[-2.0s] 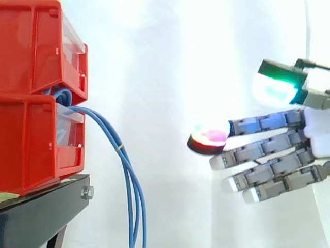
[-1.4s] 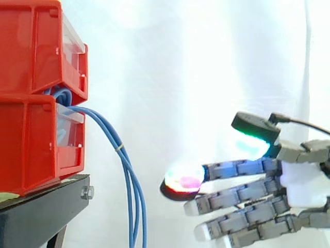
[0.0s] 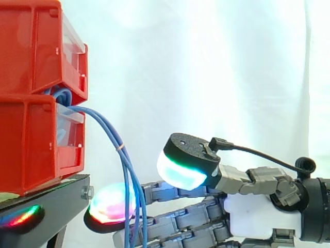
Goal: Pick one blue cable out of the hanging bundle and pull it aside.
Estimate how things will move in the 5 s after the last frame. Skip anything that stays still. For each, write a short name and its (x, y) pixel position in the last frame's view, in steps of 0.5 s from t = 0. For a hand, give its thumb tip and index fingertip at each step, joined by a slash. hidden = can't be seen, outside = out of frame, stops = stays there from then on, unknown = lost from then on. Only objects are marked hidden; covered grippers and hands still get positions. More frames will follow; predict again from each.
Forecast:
blue cable: (125, 160) (127, 160) (130, 158) (137, 155) (145, 152) (153, 147) (159, 141) (167, 137) (173, 131) (172, 120) (176, 119)
blue cable: (123, 161) (125, 161) (127, 160) (134, 157) (143, 153) (151, 148) (157, 142) (165, 138) (173, 130) (172, 120) (176, 119)
blue cable: (127, 162) (128, 162) (130, 160) (137, 157) (147, 153) (156, 147) (163, 140) (171, 135) (175, 131) (174, 120) (178, 119)
five-fingered robot hand: (175, 174)/(110, 203) (174, 174)/(111, 202) (169, 164)/(114, 200) (166, 154)/(119, 188) (165, 143)/(126, 170) (165, 128)/(130, 153) (166, 116)/(131, 140) (172, 120)/(136, 134) (173, 106)/(142, 128) (185, 120)/(140, 112) (175, 93)/(141, 116)

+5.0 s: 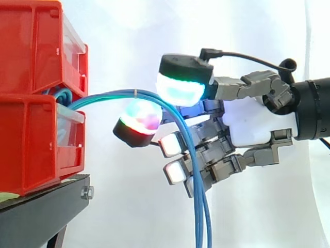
blue cable: (176, 119) (176, 121) (191, 114) (183, 109) (169, 104) (169, 105) (168, 105) (169, 105) (171, 106) (171, 106) (178, 106)
blue cable: (176, 119) (176, 121) (190, 114) (182, 109) (169, 104) (168, 105) (168, 105) (169, 105) (171, 106) (171, 106) (178, 106)
blue cable: (178, 119) (178, 121) (194, 115) (186, 109) (173, 103) (172, 104) (171, 105) (171, 105) (173, 106) (173, 106) (179, 106)
five-fingered robot hand: (175, 93)/(141, 116) (183, 111)/(145, 118) (195, 93)/(156, 119) (185, 82)/(149, 112) (170, 72)/(138, 102) (168, 75)/(135, 102) (165, 79)/(132, 101) (163, 80)/(130, 101) (164, 77)/(131, 101) (168, 85)/(132, 101) (177, 86)/(136, 104)

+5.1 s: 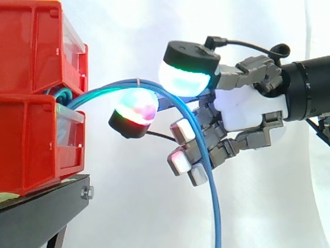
blue cable: (180, 105) (180, 103) (183, 102) (192, 99) (198, 96) (197, 92) (205, 92) (196, 75) (186, 69) (184, 70) (190, 76)
blue cable: (180, 105) (180, 103) (183, 102) (192, 99) (198, 96) (197, 92) (204, 92) (196, 75) (191, 71) (191, 71) (196, 76)
blue cable: (182, 105) (182, 103) (185, 102) (194, 99) (202, 96) (204, 92) (208, 91) (202, 75) (193, 70) (191, 70) (196, 75)
clear plastic bin flap: (69, 126) (69, 126) (69, 126) (69, 126) (69, 126) (69, 126) (69, 126) (70, 165) stops
five-fingered robot hand: (179, 84)/(137, 105) (167, 72)/(137, 102) (172, 76)/(142, 99) (182, 67)/(144, 98) (183, 62)/(145, 96) (179, 68)/(145, 92) (183, 62)/(151, 95) (191, 57)/(162, 83) (200, 57)/(168, 82) (210, 60)/(175, 85) (213, 61)/(180, 92)

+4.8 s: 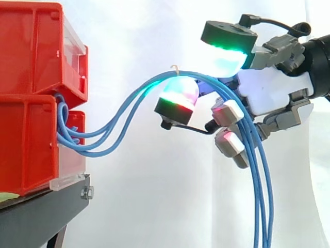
blue cable: (189, 75) (191, 76) (187, 72) (185, 69) (185, 75) (186, 77) (186, 75) (189, 69) (192, 67) (195, 65) (199, 74)
blue cable: (195, 75) (197, 77) (195, 74) (194, 71) (195, 76) (196, 79) (197, 76) (201, 71) (204, 68) (206, 66) (211, 68)
blue cable: (195, 74) (197, 76) (200, 86) (203, 96) (206, 100) (191, 110) (109, 159) (77, 179) (79, 179) (82, 180) (82, 180)
five-fingered robot hand: (218, 63)/(180, 91) (205, 58)/(180, 92) (218, 73)/(181, 88) (229, 80)/(182, 86) (223, 64)/(183, 91) (211, 67)/(184, 93) (218, 60)/(186, 91) (208, 53)/(189, 86) (212, 49)/(192, 84) (216, 45)/(195, 81) (219, 61)/(194, 83)

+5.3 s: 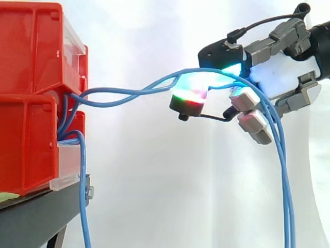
blue cable: (202, 84) (201, 75) (197, 72) (192, 71) (193, 71) (198, 71) (200, 72) (199, 74) (195, 99) (190, 141) (190, 164)
blue cable: (214, 71) (210, 73) (206, 73) (203, 73) (203, 72) (207, 70) (209, 70) (208, 72) (204, 95) (198, 132) (196, 149)
five-fingered robot hand: (221, 78)/(191, 87) (225, 60)/(192, 88) (216, 55)/(190, 86) (204, 54)/(187, 83) (203, 55)/(188, 82) (209, 58)/(192, 81) (212, 59)/(195, 81) (210, 56)/(195, 83) (215, 78)/(200, 107) (227, 117)/(210, 146) (234, 138)/(219, 168)

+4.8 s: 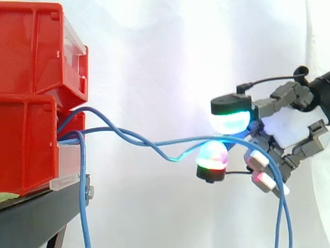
blue cable: (190, 150) (189, 185) (196, 183) (198, 176) (199, 170) (201, 165) (203, 157) (205, 145) (207, 146) (208, 147) (200, 148)
blue cable: (197, 138) (193, 166) (196, 183) (200, 165) (202, 156) (203, 153) (207, 149) (213, 144) (215, 137) (216, 135) (201, 133)
five-fingered robot hand: (229, 125)/(212, 154) (241, 158)/(229, 189) (272, 204)/(264, 226) (250, 149)/(239, 179) (244, 129)/(229, 161) (250, 133)/(231, 162) (260, 133)/(230, 156) (272, 131)/(228, 145) (262, 120)/(230, 146) (258, 116)/(233, 146) (268, 125)/(248, 151)

